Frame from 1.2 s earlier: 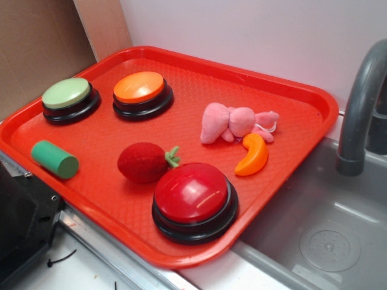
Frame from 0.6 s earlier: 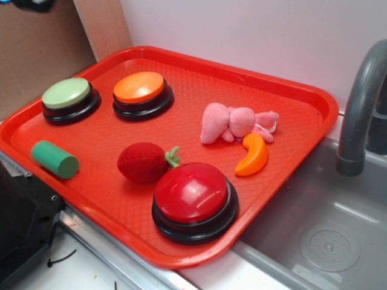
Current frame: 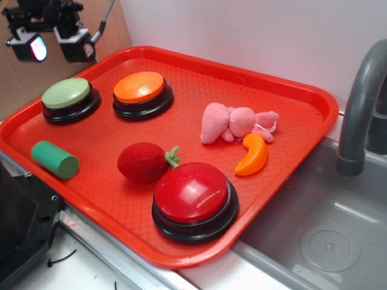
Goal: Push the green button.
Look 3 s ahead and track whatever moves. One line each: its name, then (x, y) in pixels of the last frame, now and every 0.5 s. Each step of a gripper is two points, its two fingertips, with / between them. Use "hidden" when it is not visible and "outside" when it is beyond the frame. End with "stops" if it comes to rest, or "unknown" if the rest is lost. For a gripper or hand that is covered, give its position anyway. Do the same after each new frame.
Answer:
robot's right gripper: (40, 59)/(81, 59) (34, 83)/(72, 85) (49, 88)/(84, 92) (44, 84)/(80, 87) (17, 60)/(59, 62) (11, 51)/(54, 53) (9, 43)/(53, 45)

